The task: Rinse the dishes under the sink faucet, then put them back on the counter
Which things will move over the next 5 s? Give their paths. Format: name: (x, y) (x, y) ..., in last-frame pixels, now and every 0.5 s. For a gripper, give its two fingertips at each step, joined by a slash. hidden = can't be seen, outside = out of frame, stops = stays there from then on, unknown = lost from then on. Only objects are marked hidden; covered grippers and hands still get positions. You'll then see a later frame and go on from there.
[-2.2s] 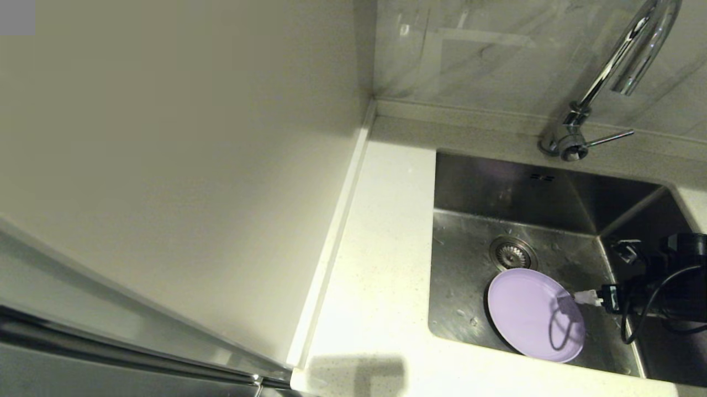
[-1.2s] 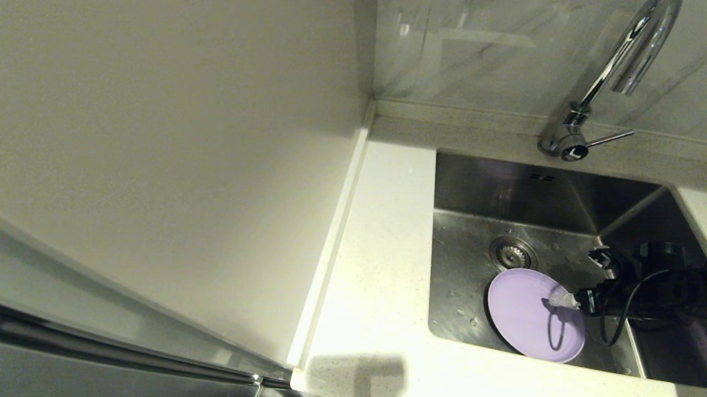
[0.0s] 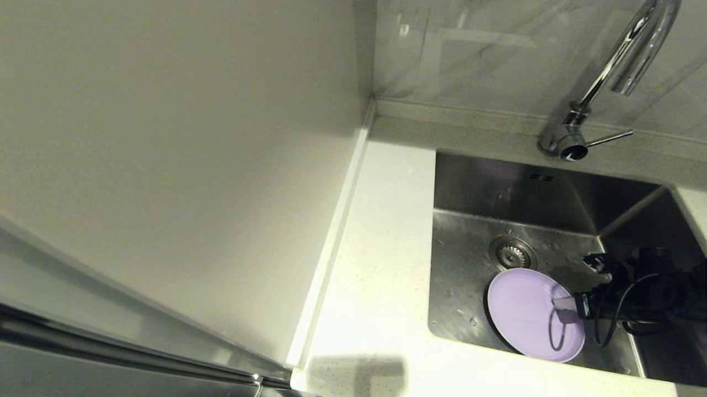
purple plate: (536, 315) (544, 295) (583, 267) hidden hidden hidden hidden hidden hidden (704, 247) hidden
robot's right gripper: (557, 307)/(573, 306) (582, 294)/(584, 294) (624, 262)/(626, 262) (703, 224)/(705, 224) outside outside outside outside outside outside outside

